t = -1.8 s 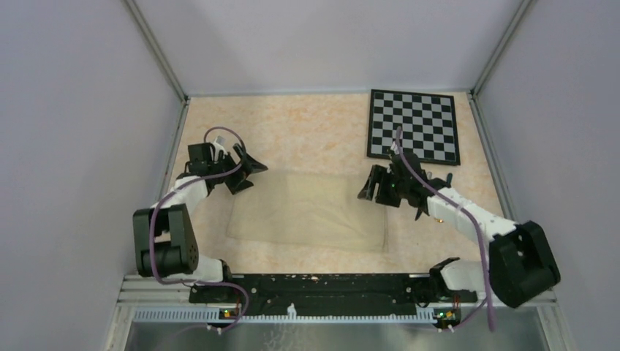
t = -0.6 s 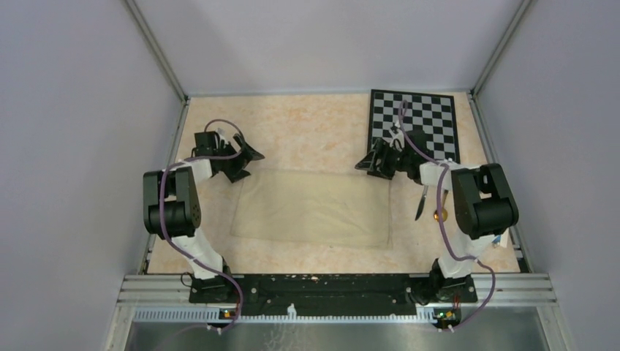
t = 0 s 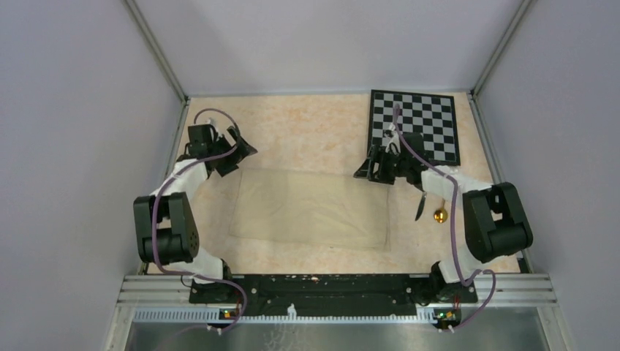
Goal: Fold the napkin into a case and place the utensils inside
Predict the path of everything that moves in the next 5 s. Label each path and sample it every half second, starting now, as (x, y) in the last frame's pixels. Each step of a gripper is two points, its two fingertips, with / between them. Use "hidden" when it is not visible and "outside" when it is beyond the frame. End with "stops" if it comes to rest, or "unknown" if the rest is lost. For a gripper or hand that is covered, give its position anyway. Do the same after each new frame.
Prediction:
robot's left gripper: (240, 166)/(256, 151) (289, 172)/(302, 159) (267, 168)/(283, 156) (271, 171)/(288, 161) (296, 205)/(314, 200) (302, 213)/(321, 209) (303, 213)/(321, 209) (302, 214)/(321, 210) (302, 215)/(320, 211) (309, 235)/(326, 233) (309, 236)/(327, 235)
robot's right gripper: (355, 175)/(368, 179) (327, 177)/(335, 184) (338, 175)/(347, 181) (351, 197)/(363, 202) (381, 223)/(388, 226) (385, 234)/(388, 236) (384, 233)/(388, 235) (385, 234)/(385, 234) (385, 234)/(385, 234) (386, 239)/(386, 239) (390, 255)/(391, 255)

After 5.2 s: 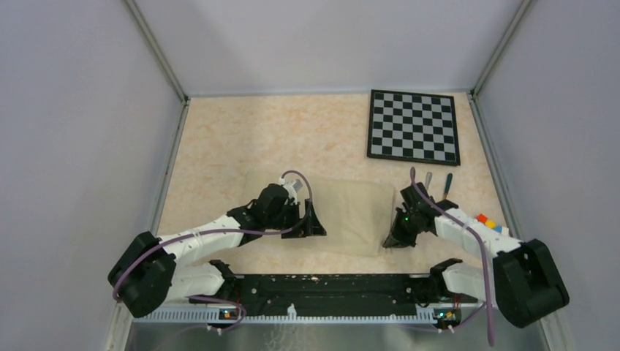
beige cloth napkin: (316, 213) (314, 207) (313, 204) (314, 204) (316, 204) (318, 204) (318, 204) (318, 204) (313, 204) (309, 205) (306, 206)
robot's left gripper: (307, 235)/(325, 232) (302, 227)/(322, 224) (299, 219)/(319, 218) (291, 216)/(311, 216) (286, 213)/(307, 212) (285, 213)/(305, 213) (264, 206)/(285, 200) (257, 203)/(277, 194) (256, 203)/(276, 193) (267, 217)/(272, 213) (271, 217)/(271, 217)
robot's right gripper: (385, 245)/(386, 246) (390, 225)/(393, 226) (377, 192)/(395, 193) (379, 196)/(390, 195) (379, 191)/(379, 191) (414, 185)/(414, 185) (380, 183)/(380, 183) (309, 195)/(310, 195) (294, 199)/(294, 199) (289, 200)/(289, 200) (281, 198)/(281, 198)

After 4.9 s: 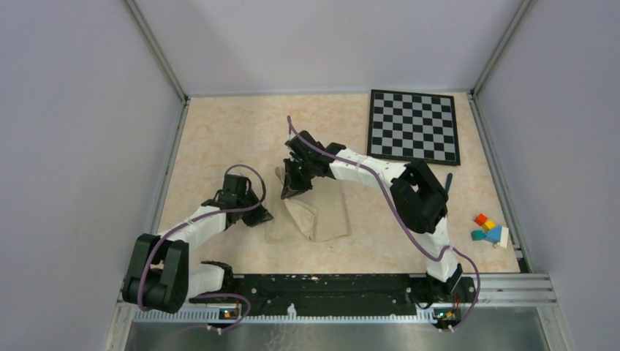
robot's left gripper: (271, 217)/(271, 217) (271, 216)/(271, 216) (269, 216)/(269, 216) (266, 219)/(266, 218) (264, 214)/(271, 210) (263, 215)/(272, 208) (260, 208)/(270, 201) (257, 203)/(267, 196) (243, 197)/(255, 188) (247, 200)/(260, 191) (247, 201)/(261, 192)
robot's right gripper: (282, 198)/(283, 198) (280, 202)/(281, 202) (279, 201)/(279, 201) (268, 200)/(284, 203) (304, 201)/(317, 202) (305, 219)/(315, 221) (301, 218)/(312, 221) (292, 221)/(301, 223) (249, 224)/(260, 223) (295, 226)/(308, 228) (285, 222)/(294, 223)

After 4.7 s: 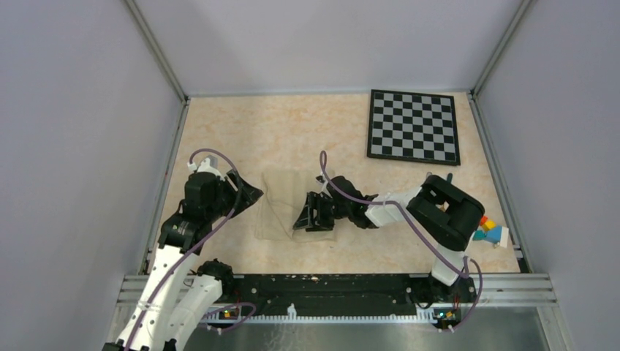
beige cloth napkin: (296, 206) (296, 205) (296, 205) (294, 205) (289, 207) (280, 211) (275, 211) (300, 211) (312, 212) stops
robot's left gripper: (247, 201)/(261, 191) (246, 201)/(260, 191) (241, 196)/(257, 187) (244, 197)/(260, 187) (244, 196)/(260, 187) (239, 194)/(257, 184) (259, 201)/(275, 193) (274, 210)/(291, 204) (312, 223)/(322, 223) (310, 242)/(318, 242) (275, 244)/(291, 240)
robot's right gripper: (294, 227)/(305, 229) (260, 217)/(269, 217) (280, 223)/(294, 224) (289, 226)/(299, 227) (258, 219)/(268, 218) (254, 237)/(266, 231) (283, 233)/(287, 232) (324, 227)/(328, 226) (339, 228)/(347, 227) (346, 229)/(353, 229) (344, 230)/(352, 229)

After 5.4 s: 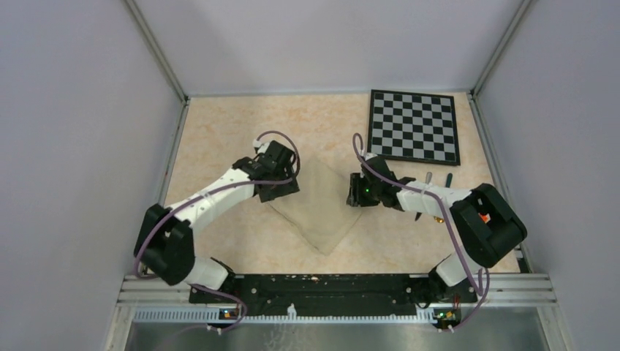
robot's left gripper: (275, 197)/(295, 191) (277, 197)/(300, 197) (273, 208)/(284, 207) (280, 205)/(281, 205) (273, 203)/(281, 201) (287, 206)/(287, 206) (286, 206)/(286, 206) (278, 207)/(284, 205) (292, 186)/(306, 181) (286, 195)/(299, 187) (282, 194)/(296, 186)
robot's right gripper: (349, 202)/(358, 201) (350, 191)/(365, 188) (349, 212)/(362, 209) (345, 225)/(358, 224) (326, 201)/(342, 201) (295, 163)/(306, 170) (295, 154)/(305, 161) (304, 140)/(318, 145) (322, 161)/(334, 166) (352, 177)/(362, 186) (335, 179)/(348, 183)

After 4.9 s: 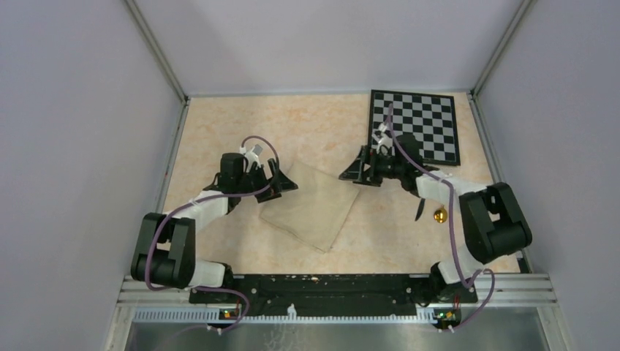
beige cloth napkin: (311, 205) (313, 205) (313, 206) (315, 206) (317, 206) (315, 203) (312, 202) (310, 202) (316, 203) (331, 205) (331, 205)
robot's left gripper: (282, 194)/(296, 186) (274, 205)/(290, 196) (279, 208)/(295, 200) (275, 221)/(292, 212) (277, 213)/(294, 205) (272, 220)/(291, 211) (270, 217)/(289, 209) (268, 203)/(288, 195) (271, 214)/(290, 205) (292, 236)/(307, 231) (292, 239)/(302, 236)
robot's right gripper: (340, 177)/(353, 181) (347, 184)/(358, 191) (329, 185)/(343, 187) (332, 200)/(345, 203) (307, 178)/(321, 182) (280, 169)/(293, 174) (281, 163)/(296, 164) (313, 213)/(319, 213) (338, 221)/(342, 221) (367, 220)/(384, 222) (368, 231)/(375, 233)

